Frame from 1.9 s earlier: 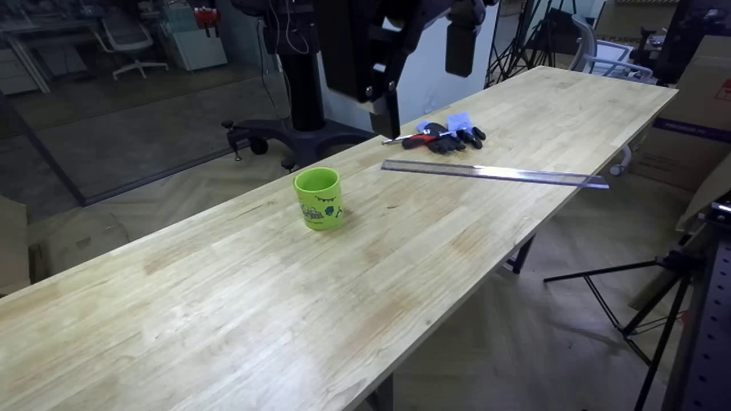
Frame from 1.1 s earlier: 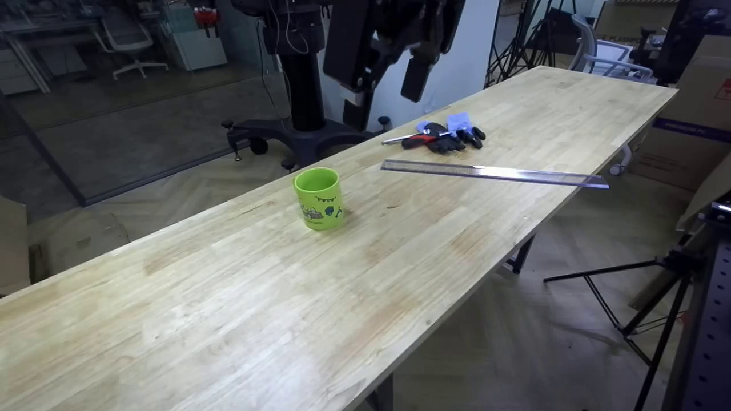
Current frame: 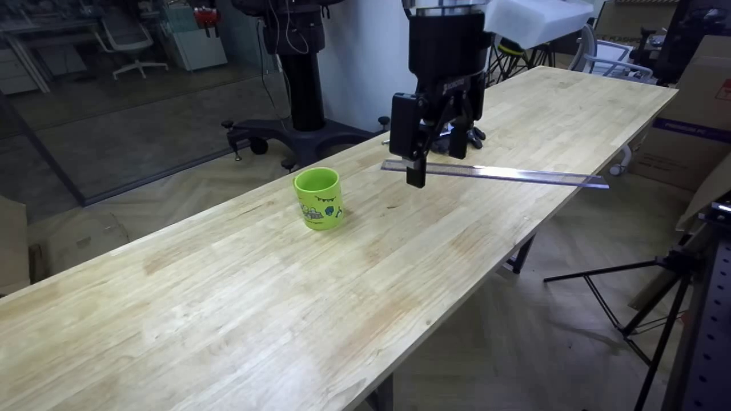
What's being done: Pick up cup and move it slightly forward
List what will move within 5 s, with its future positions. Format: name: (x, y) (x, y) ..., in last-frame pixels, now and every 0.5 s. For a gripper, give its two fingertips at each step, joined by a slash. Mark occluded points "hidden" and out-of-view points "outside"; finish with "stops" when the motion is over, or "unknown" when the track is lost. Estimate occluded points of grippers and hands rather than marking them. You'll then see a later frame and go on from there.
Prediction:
gripper: (454, 157)/(416, 183) (436, 167)/(392, 186) (405, 163)/(364, 177) (398, 155)/(361, 172) (382, 132)/(355, 156) (347, 143)/(319, 162) (345, 158)/(320, 174) (353, 156)/(330, 174) (354, 161)/(331, 179) (354, 167)/(329, 184) (348, 168)/(325, 183)

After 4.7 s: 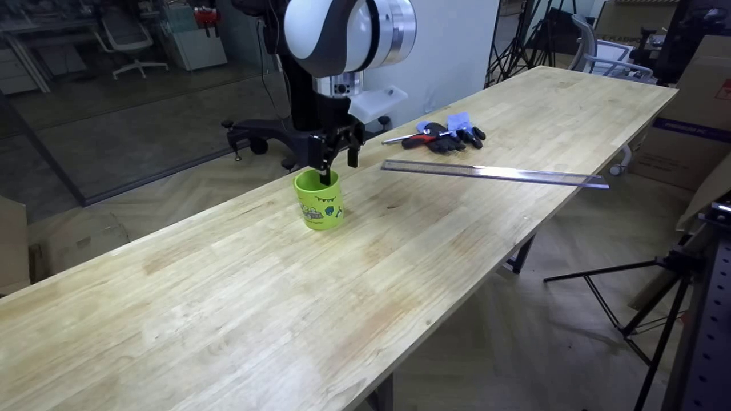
green printed mug: (320, 199) (320, 198) (322, 196) (338, 211) (354, 225) (364, 240) (364, 250) (362, 243) (349, 242) stops
gripper: (352, 168)/(327, 184) (344, 171)/(325, 184) (332, 178)/(326, 182) (339, 182)/(337, 184) (369, 197)/(366, 199) (378, 221)/(375, 225) (384, 229)/(380, 232) (386, 226)/(381, 228) (375, 234)/(369, 234) (380, 234)/(358, 233) (403, 218)/(354, 215)

